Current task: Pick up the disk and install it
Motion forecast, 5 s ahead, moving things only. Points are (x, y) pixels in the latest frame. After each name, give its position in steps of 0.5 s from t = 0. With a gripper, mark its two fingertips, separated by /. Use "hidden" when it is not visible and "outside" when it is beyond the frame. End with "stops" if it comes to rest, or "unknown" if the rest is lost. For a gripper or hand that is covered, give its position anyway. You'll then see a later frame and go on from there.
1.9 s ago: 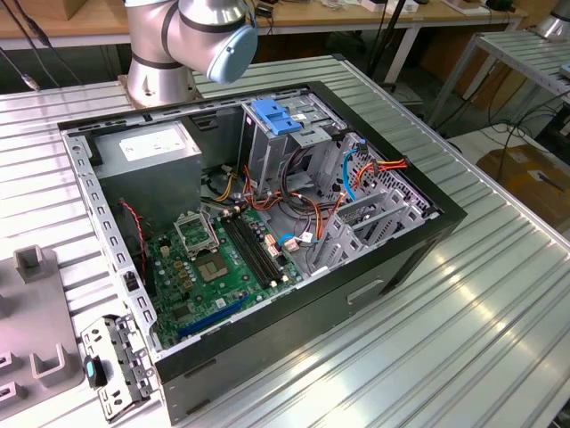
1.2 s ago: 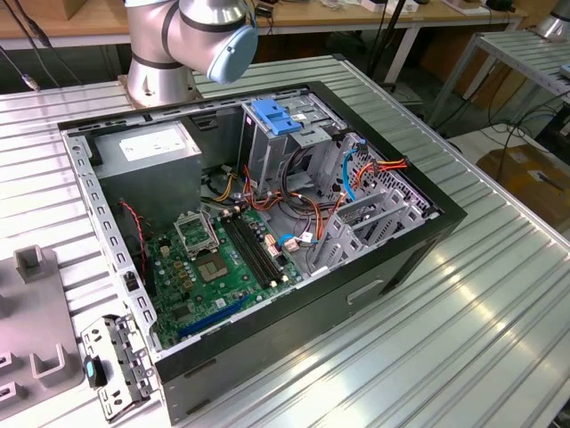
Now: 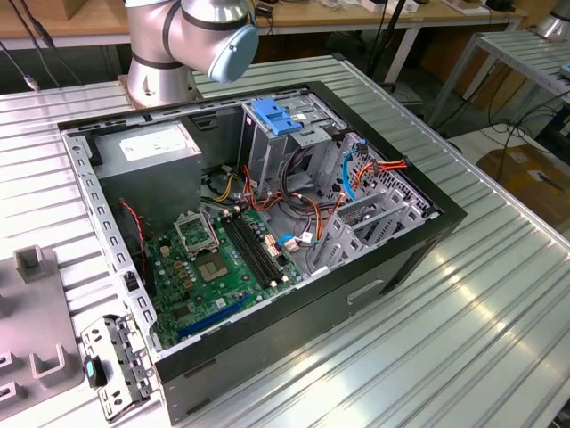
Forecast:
hard disk in blue caddy: hidden hidden hidden hidden hidden hidden (2, 130) (3, 120) (5, 109) (6, 98) (8, 90)

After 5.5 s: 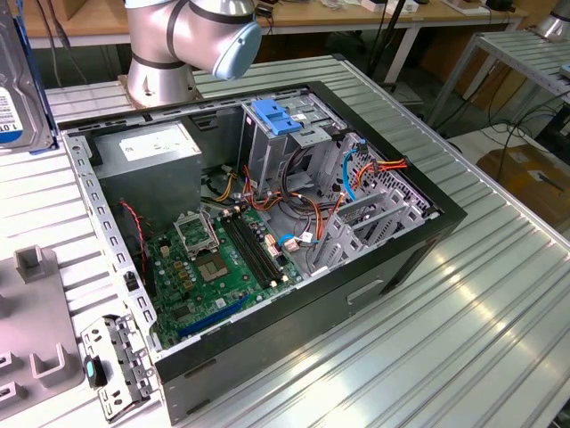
hard disk in blue caddy: (9, 85) (10, 82) (12, 79) (15, 77) (18, 76) (21, 75) (23, 79) (25, 82) (27, 83) (33, 83) (39, 83)

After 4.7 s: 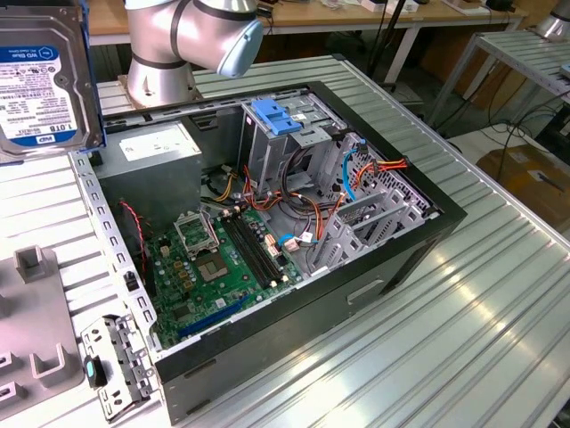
hard disk in blue caddy: (36, 83) (41, 82) (45, 82) (49, 82) (51, 82) (56, 82) (62, 81) (71, 80) (78, 79) (86, 78) (94, 77)
gripper: outside outside outside outside outside outside (5, 48)/(9, 66) (18, 47)/(22, 64) (27, 46)/(32, 63) (38, 45)/(43, 62) (49, 44)/(54, 61)

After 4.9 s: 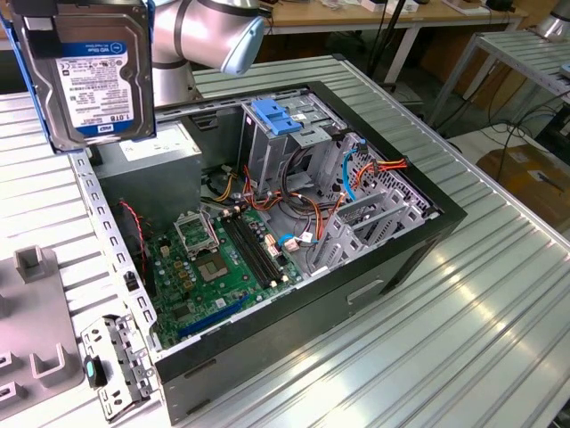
hard disk in blue caddy: (94, 78) (96, 77) (98, 77) (100, 76) (103, 76) (108, 75) (114, 74) (121, 74) (133, 73) (144, 72) (156, 71)
gripper: (47, 45)/(52, 61) (51, 44)/(56, 61) (52, 44)/(58, 61) (52, 44)/(58, 61) (57, 44)/(63, 60) (66, 43)/(72, 59) (75, 42)/(82, 58) (77, 42)/(83, 58) (77, 42)/(83, 58) (80, 42)/(86, 57) (119, 38)/(127, 53)

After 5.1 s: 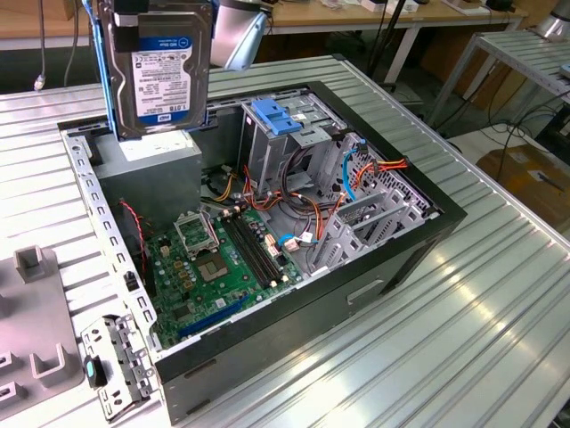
hard disk in blue caddy: (159, 70) (166, 69) (172, 69) (175, 69) (175, 69) (175, 70) (177, 72) (178, 74) (180, 76) (181, 77) (183, 80)
gripper: (121, 38)/(129, 53) (131, 37)/(139, 52) (139, 37)/(147, 51) (139, 37)/(147, 51) (139, 37)/(148, 51) (140, 38)/(149, 53) (141, 40)/(150, 54) (143, 42)/(152, 57) (144, 43)/(153, 58) (145, 45)/(154, 60) (147, 48)/(156, 63)

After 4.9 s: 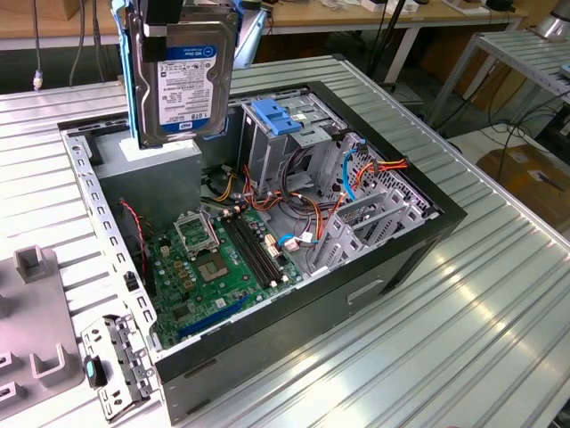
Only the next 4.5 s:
hard disk in blue caddy: (183, 79) (184, 81) (185, 82) (185, 82) (186, 83) (188, 86) (190, 89) (194, 90) (198, 91) (201, 92)
gripper: (147, 47)/(156, 63) (148, 49)/(157, 65) (149, 50)/(158, 66) (149, 50)/(158, 66) (150, 51)/(159, 67) (152, 55)/(162, 70) (154, 57)/(163, 73) (156, 60)/(166, 77) (158, 62)/(168, 78) (164, 61)/(174, 78)

